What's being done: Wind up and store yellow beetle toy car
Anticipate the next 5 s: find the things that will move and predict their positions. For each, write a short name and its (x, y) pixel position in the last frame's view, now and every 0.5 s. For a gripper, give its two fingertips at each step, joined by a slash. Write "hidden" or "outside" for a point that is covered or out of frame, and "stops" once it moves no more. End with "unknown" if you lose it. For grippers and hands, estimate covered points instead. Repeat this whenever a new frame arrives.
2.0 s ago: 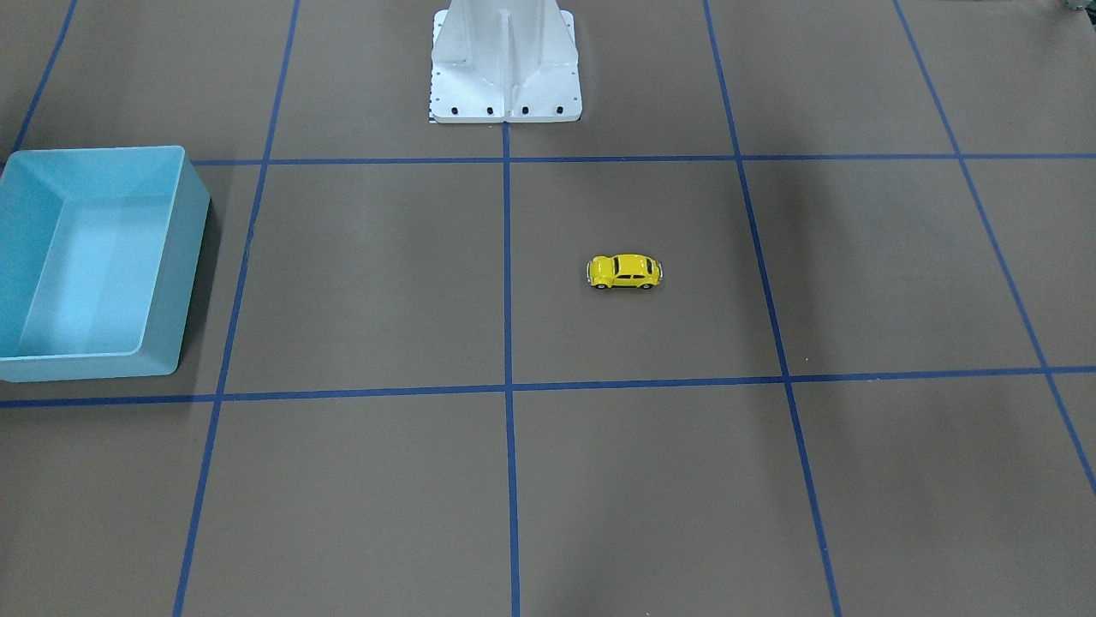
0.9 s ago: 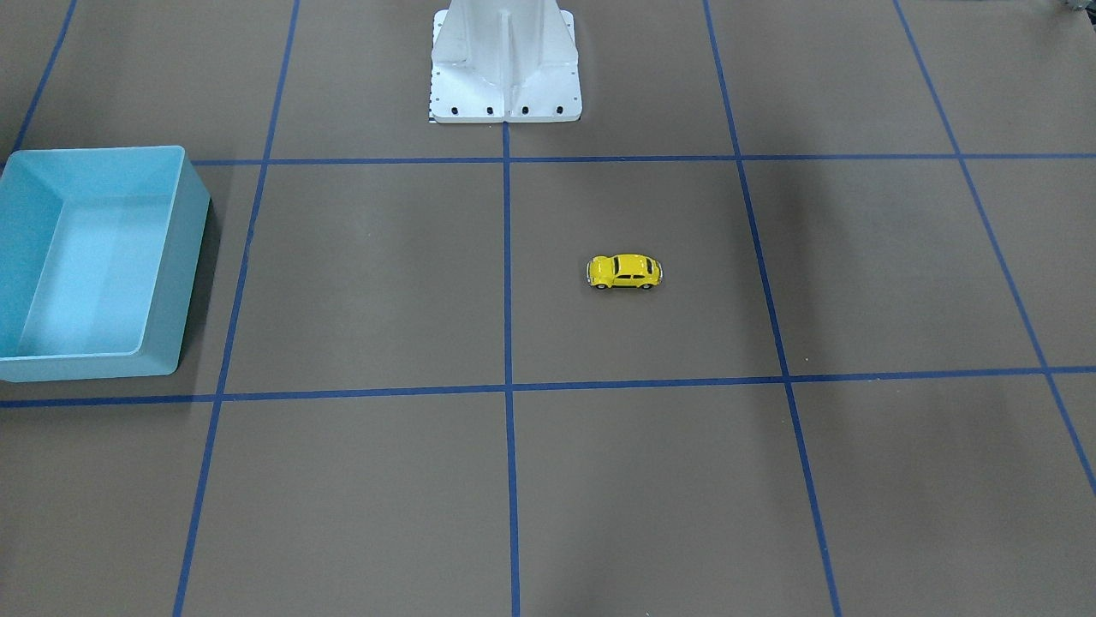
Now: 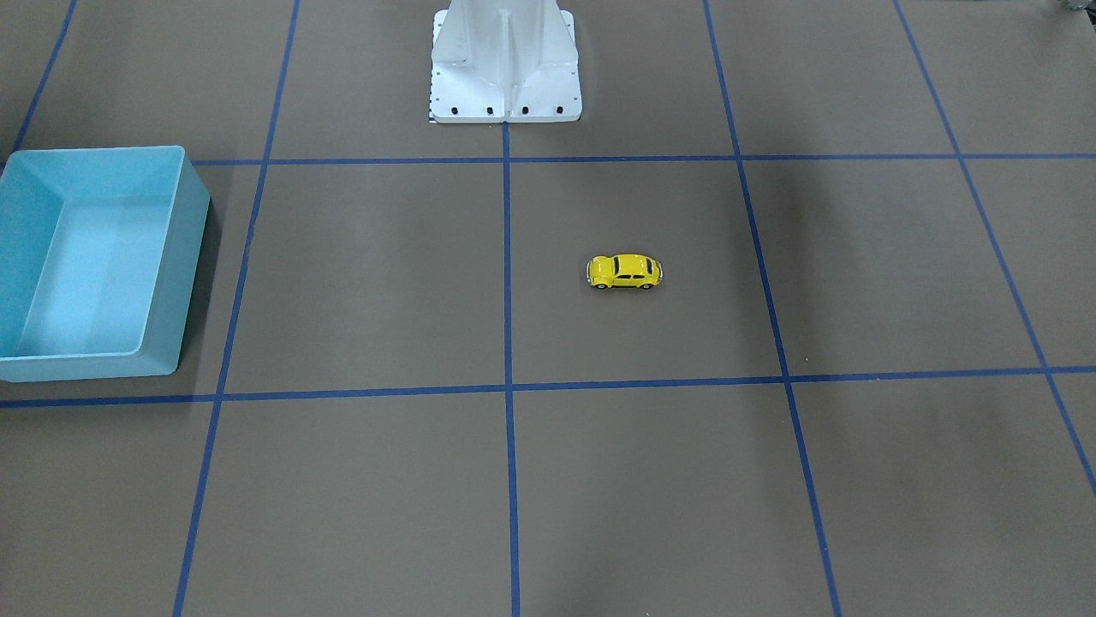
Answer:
robot's left gripper: outside outside outside outside/(1053, 287) (858, 314)/(785, 277) (702, 286)/(653, 239) (645, 278)/(613, 226) (631, 288)/(604, 237) (619, 292)/(595, 243) (615, 299)/(596, 250) (614, 309)/(597, 260)

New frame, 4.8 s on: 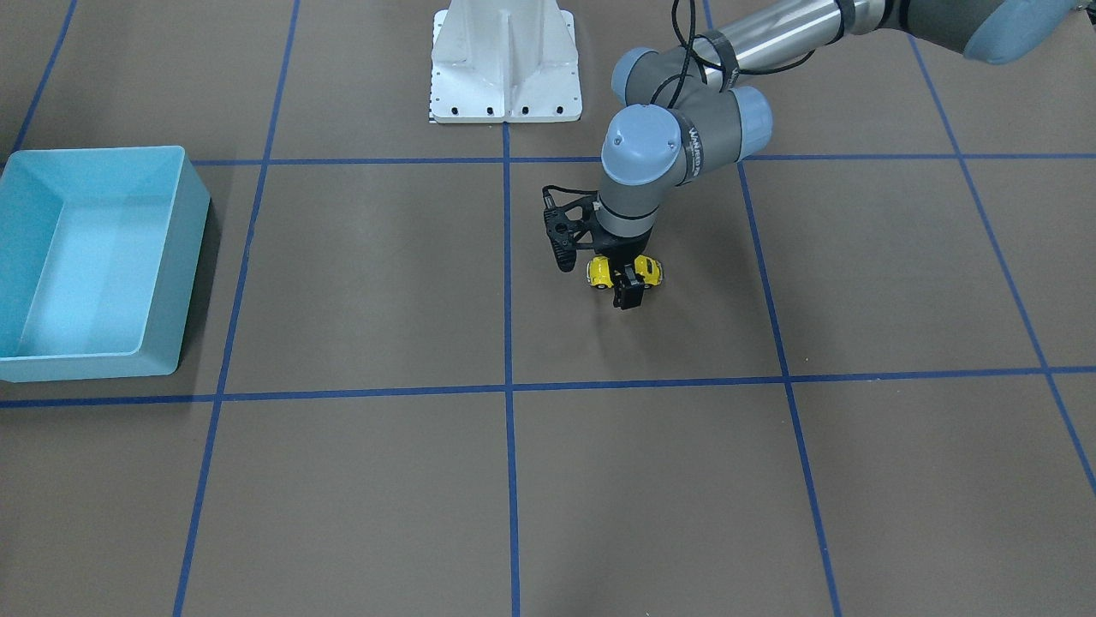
yellow beetle toy car: (625, 271) (626, 271) (626, 272) (627, 273) (628, 274) (628, 275) (622, 276) (612, 276) (606, 280) (601, 285) (596, 290)
robot's left gripper: (614, 307)/(596, 258) (614, 308)/(598, 264) (610, 302)/(598, 268) (612, 302)/(600, 267) (612, 300)/(601, 269) (611, 287)/(608, 280) (601, 280)/(600, 275) (594, 285)/(593, 279) (586, 293)/(585, 288) (579, 298)/(578, 293) (578, 299)/(577, 294)

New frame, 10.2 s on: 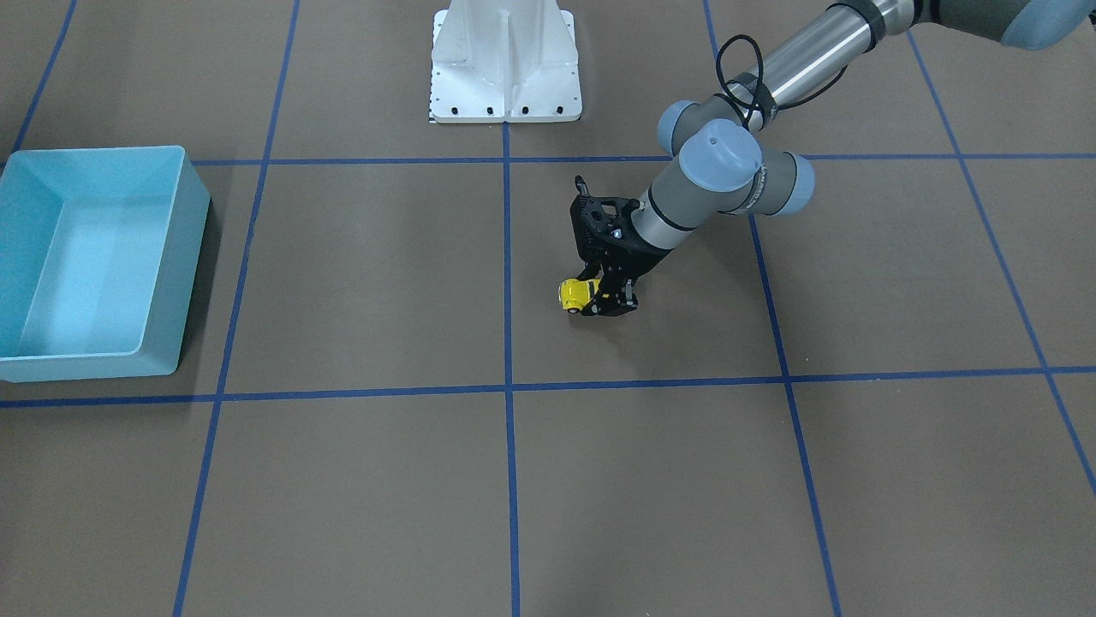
yellow beetle toy car: (598, 297) (603, 295) (614, 295) (629, 295) (638, 295) (645, 295) (646, 295) (564, 296) (485, 298) (416, 300) (416, 300)
robot's left gripper: (578, 307)/(577, 302) (585, 306)/(584, 301) (597, 305)/(596, 300) (609, 305)/(608, 299) (618, 305)/(617, 300) (626, 305)/(625, 300) (634, 308)/(631, 294) (649, 320)/(637, 269) (650, 319)/(638, 267) (667, 315)/(651, 262) (752, 333)/(718, 281)

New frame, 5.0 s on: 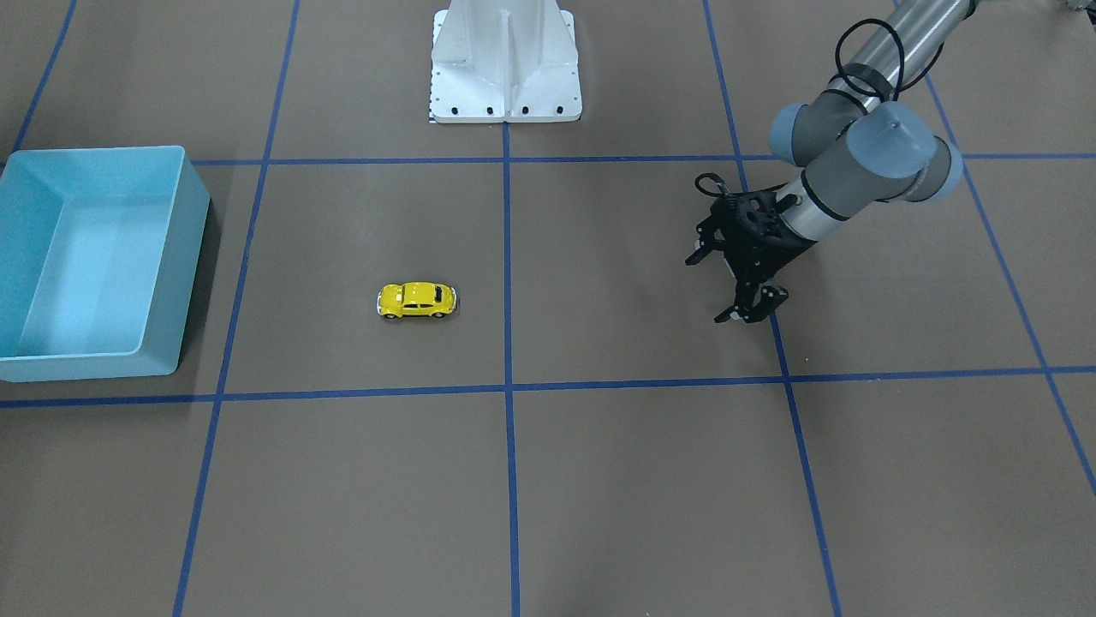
robot's left gripper: (748, 332)/(715, 280) (898, 346)/(842, 298) (1042, 313)/(976, 282) outside/(1061, 243) outside/(1089, 215) outside outside outside outside stops
robot's right gripper: outside outside outside outside outside outside (147, 259)/(81, 308) (283, 244)/(235, 299) (371, 236)/(337, 289) (386, 259)/(364, 313) (405, 287)/(386, 341)

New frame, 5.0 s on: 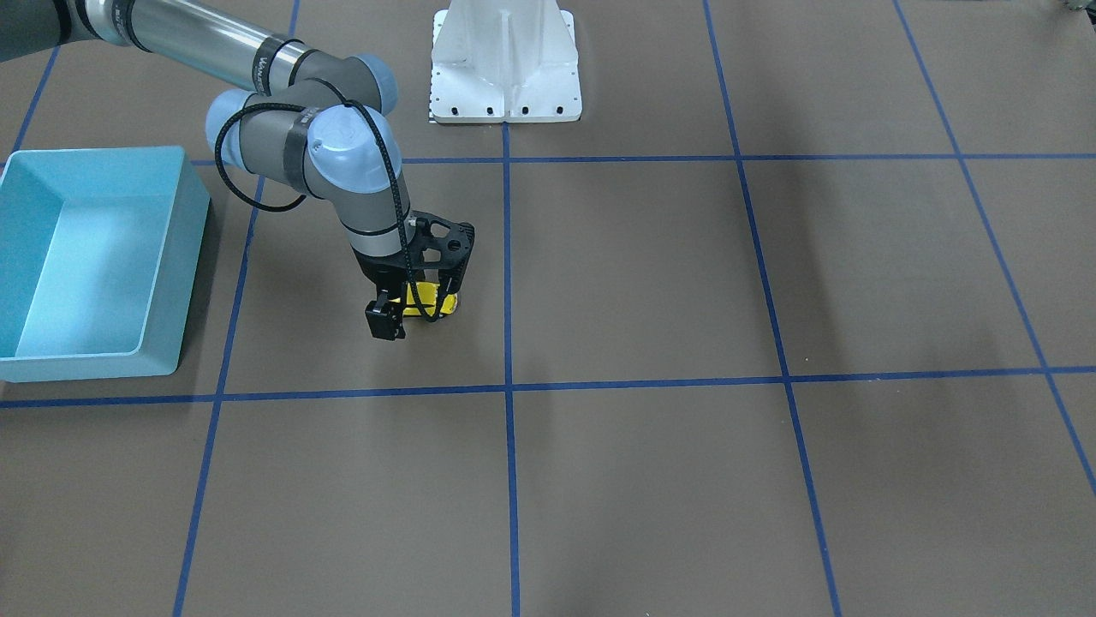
yellow beetle toy car: (416, 300) (416, 300) (416, 300) (413, 299) (330, 269) (246, 239) (165, 227) (89, 249) (71, 262) (75, 270) (78, 279)
robot's right gripper: (404, 287)/(386, 341) (414, 283)/(398, 336) (418, 274)/(404, 327) (415, 278)/(404, 323) (399, 273)/(392, 299) (281, 222)/(268, 250) (100, 204)/(83, 233) (41, 240)/(26, 268) (41, 251)/(27, 279) (47, 251)/(35, 279) (55, 237)/(35, 284)

